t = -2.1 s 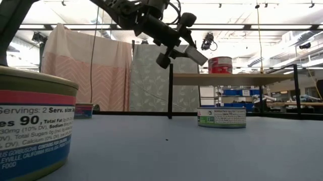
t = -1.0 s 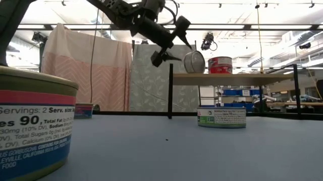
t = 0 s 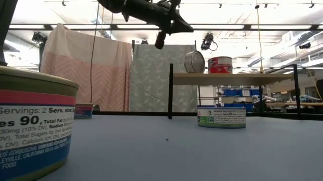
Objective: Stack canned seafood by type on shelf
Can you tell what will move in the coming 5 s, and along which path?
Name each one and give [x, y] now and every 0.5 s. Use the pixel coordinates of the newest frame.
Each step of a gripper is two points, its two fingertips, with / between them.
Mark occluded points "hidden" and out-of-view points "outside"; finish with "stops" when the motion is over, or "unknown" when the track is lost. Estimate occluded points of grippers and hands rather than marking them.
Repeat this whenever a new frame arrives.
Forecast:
robot's left gripper: [193, 29]/[193, 29] [186, 32]/[186, 32] [199, 30]/[199, 30] [204, 45]/[204, 45] [207, 44]/[207, 44] [202, 49]/[202, 49] [195, 54]/[195, 54] [192, 56]/[192, 56] [201, 48]/[201, 49] [197, 51]/[197, 52] [197, 41]/[197, 42]

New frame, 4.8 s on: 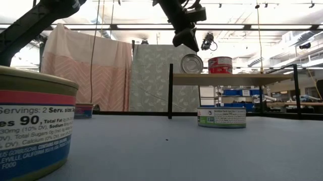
robot's left gripper: [197, 51]/[197, 51] [192, 41]/[192, 41] [181, 56]/[181, 56] [181, 55]/[181, 57] [179, 48]/[179, 52] [184, 45]/[182, 48] [189, 37]/[189, 42] [191, 39]/[199, 31] [182, 49]/[188, 43] [182, 58]/[187, 54] [183, 61]/[188, 58]

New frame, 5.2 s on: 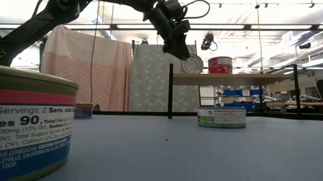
silver can with white label: [192, 65] [192, 65] [192, 64] [191, 55] [190, 50] [198, 47] [192, 51] [196, 60] [197, 64] [196, 64] [198, 68]
robot's left gripper: [185, 61]/[189, 58] [186, 64]/[189, 61] [186, 63]/[189, 61] [183, 53]/[188, 50] [183, 49]/[188, 44] [190, 46]/[197, 40] [184, 49]/[191, 44] [190, 59]/[197, 54] [189, 62]/[195, 57] [187, 63]/[195, 57] [189, 64]/[201, 54]

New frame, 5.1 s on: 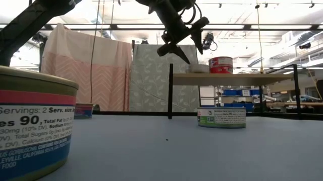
robot's left gripper: [190, 63]/[202, 54] [194, 42]/[207, 30] outside outside outside [47, 1]/outside [70, 15]/[70, 9] [72, 12]/[72, 6] [72, 10]/[71, 4] [72, 7]/[71, 0] [72, 7]/[71, 0]
robot's right gripper: outside outside outside outside outside outside outside outside outside outside [293, 37]/[292, 38]

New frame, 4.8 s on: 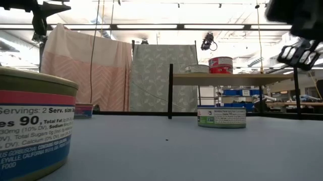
green Bumble Bee tuna can: [222, 117] [222, 117] [222, 117] [222, 117] [222, 117] [222, 117] [222, 117] [232, 118] [238, 116] [287, 103] [282, 121]
robot's left gripper: [72, 7]/[71, 1] [71, 2]/outside stops
robot's right gripper: [320, 26]/[319, 27] [259, 51]/[259, 51] [230, 66]/[230, 66] [227, 81]/[227, 81] [233, 90]/[233, 91] [233, 103]/[233, 103] [238, 109]/[238, 109] [253, 117]/[253, 117] [264, 119]/[264, 119] [292, 128]/[292, 128] [279, 101]/[279, 101]

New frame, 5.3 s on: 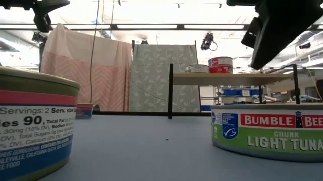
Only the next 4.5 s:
green Bumble Bee tuna can: [279, 132] [279, 132] [279, 132] [278, 132] [274, 131] [266, 104] [221, 102] [208, 103] [202, 104] [201, 104]
robot's right gripper: [257, 68]/[257, 68] [283, 87]/[283, 87] [286, 100]/[286, 100] [273, 95]/[273, 95] [275, 110]/[274, 110] [285, 121]/[284, 121] [291, 128]/[291, 128] [245, 80]/[244, 81] [203, 42]/[207, 54] [187, 64]/[199, 72]

